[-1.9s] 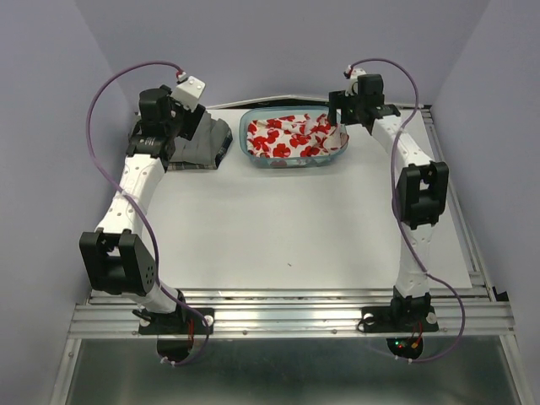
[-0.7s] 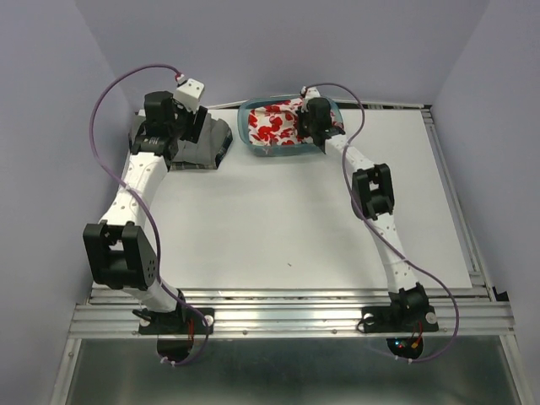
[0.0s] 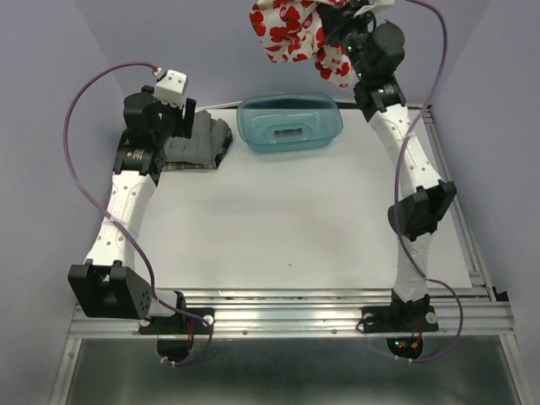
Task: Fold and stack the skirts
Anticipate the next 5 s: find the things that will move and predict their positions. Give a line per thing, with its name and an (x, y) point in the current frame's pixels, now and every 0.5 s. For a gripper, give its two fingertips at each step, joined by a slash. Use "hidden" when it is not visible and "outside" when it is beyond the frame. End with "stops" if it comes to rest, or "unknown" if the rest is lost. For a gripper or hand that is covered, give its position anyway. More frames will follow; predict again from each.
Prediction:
red floral skirt: (303, 34) (312, 135) (321, 228) (318, 207) (316, 203) (317, 204) (311, 207) (284, 201) (292, 219) stops
robot's left gripper: (166, 107)/(191, 115) (175, 147)/(196, 163) (200, 187)/(213, 207) (248, 212)/(249, 234) (270, 222)/(269, 242) (260, 204)/(266, 226) (249, 205)/(258, 226) (240, 192)/(253, 209) (243, 197)/(253, 212) (280, 199)/(283, 224) (291, 209)/(291, 217)
robot's right gripper: (320, 4)/(320, 4) (317, 125)/(317, 125) (321, 212)/(321, 212) (324, 196)/(338, 180) (343, 241)/(347, 221) (333, 239)/(326, 224) (310, 220)/(310, 220) (307, 122)/(307, 122) (316, 198)/(316, 198) (320, 192)/(320, 192) (323, 190)/(323, 190)

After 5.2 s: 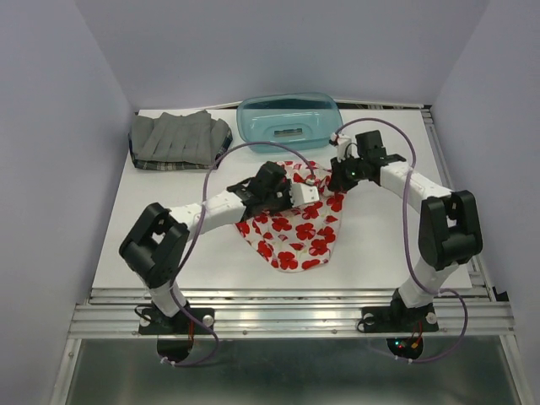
red floral skirt: (293, 219) (280, 201) (283, 219) (290, 111) (293, 205) (295, 213) (295, 213) (296, 220) (299, 231) (297, 237) (292, 246)
robot's left gripper: (287, 201)/(287, 201) (243, 160)/(243, 160) (238, 196)/(238, 196) (237, 79)/(237, 79) (235, 211)/(239, 241) (240, 209)/(246, 227) (245, 226)/(249, 237) (245, 202)/(251, 213) (228, 175)/(236, 185) (230, 228)/(233, 232) (248, 192)/(250, 195)
robot's right gripper: (329, 187)/(329, 187) (349, 178)/(349, 178) (348, 195)/(348, 195) (354, 88)/(354, 88) (360, 222)/(370, 195) (357, 202)/(366, 183) (346, 221)/(351, 213) (333, 260)/(334, 252) (321, 212)/(323, 206) (338, 228)/(340, 225) (323, 271)/(323, 268)

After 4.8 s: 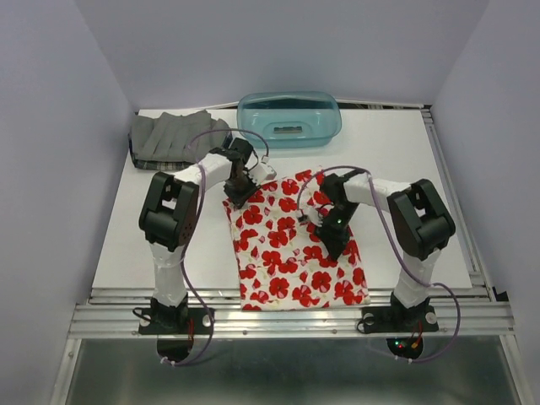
red floral skirt: (294, 245) (290, 248) (290, 248) (290, 248) (290, 248) (288, 235) (283, 192) (278, 212) (278, 220) stops
robot's left gripper: (239, 205)/(241, 208) (243, 192)/(249, 201) (241, 166)/(247, 178) (236, 171)/(243, 182) (235, 183)/(240, 192) (239, 175)/(239, 175) (232, 145)/(232, 145) (220, 208)/(220, 208) (225, 239)/(225, 244) (227, 210)/(231, 222) (214, 198)/(220, 205)
robot's right gripper: (333, 260)/(333, 257) (307, 245)/(308, 238) (322, 175)/(324, 169) (326, 184)/(328, 175) (328, 184)/(328, 181) (330, 168)/(330, 168) (335, 137)/(335, 137) (322, 229)/(322, 229) (324, 242)/(324, 241) (314, 227)/(316, 213) (319, 254)/(319, 249)

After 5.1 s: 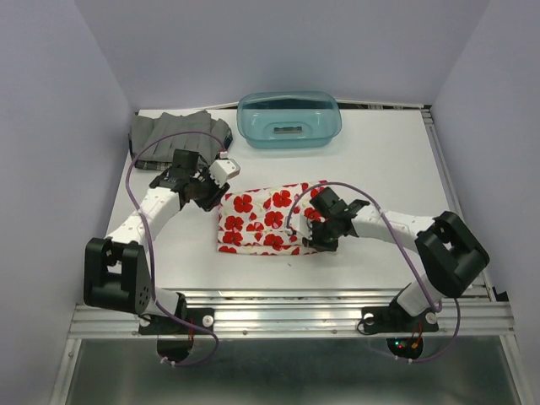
red floral skirt: (278, 221) (292, 212) (307, 203) (312, 211) (317, 219) (316, 219) (316, 219) (315, 220) (312, 224) (311, 224) (309, 229)
robot's left gripper: (214, 195)/(220, 203) (216, 207)/(220, 219) (236, 212)/(235, 226) (264, 244)/(264, 244) (283, 242)/(275, 262) (283, 249)/(274, 269) (299, 262)/(295, 275) (300, 263)/(300, 263) (293, 272)/(293, 272) (294, 267)/(291, 276) (300, 276)/(295, 289)
robot's right gripper: (319, 248)/(319, 247) (346, 206)/(348, 190) (331, 194)/(337, 182) (354, 196)/(365, 190) (339, 201)/(347, 197) (322, 238)/(326, 236) (323, 240)/(327, 239) (324, 241)/(328, 239) (315, 202)/(321, 198) (310, 215)/(315, 212) (305, 249)/(308, 248)

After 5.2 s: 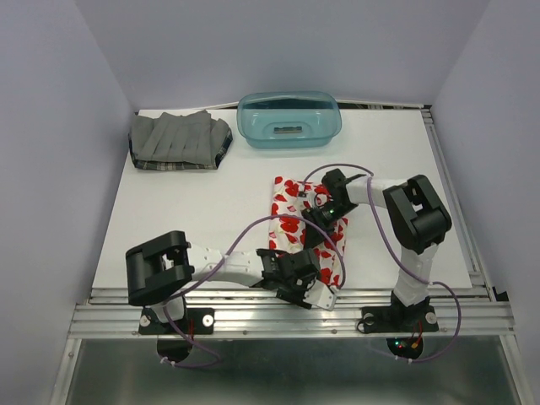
red floral skirt: (308, 230) (308, 230) (307, 234) (307, 233) (305, 231) (301, 237) (299, 242) (296, 245) stops
robot's left gripper: (300, 282)/(295, 297) (301, 284)/(299, 291) (299, 287)/(299, 287) (295, 279)/(295, 279) (302, 238)/(302, 238) (292, 260)/(292, 260) (294, 260)/(294, 260) (303, 226)/(303, 226) (303, 217)/(303, 217) (302, 198)/(301, 217) (242, 187)/(260, 200)
robot's right gripper: (305, 251)/(309, 249) (305, 252)/(309, 250) (304, 250)/(308, 248) (297, 218)/(300, 215) (290, 247)/(292, 245) (293, 199)/(299, 194) (304, 203)/(309, 200) (298, 224)/(299, 223) (295, 226)/(296, 225) (294, 215)/(297, 213) (304, 188)/(312, 182)

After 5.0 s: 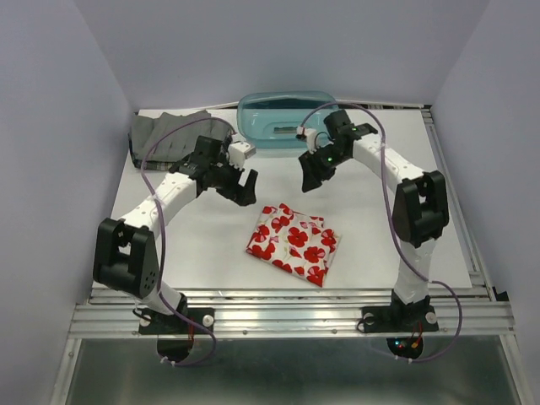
red floral skirt: (294, 245) (294, 245) (294, 245) (294, 245) (294, 245) (293, 244) (291, 243) (289, 241) (286, 236) (271, 216) (262, 204)
robot's left gripper: (239, 189)/(258, 201) (232, 203)/(247, 205) (231, 210)/(247, 211) (231, 214)/(247, 214) (232, 217)/(247, 216) (234, 219)/(249, 218) (247, 224)/(257, 223) (261, 232)/(270, 231) (267, 232)/(273, 231) (263, 222)/(263, 222) (226, 193)/(227, 193)
robot's right gripper: (303, 191)/(310, 184) (267, 202)/(272, 192) (268, 208)/(272, 202) (263, 202)/(268, 195) (264, 213)/(268, 207) (265, 212)/(265, 212) (262, 208)/(262, 208) (261, 206)/(261, 206) (259, 199)/(259, 199) (258, 196)/(267, 188) (289, 162)/(306, 152)

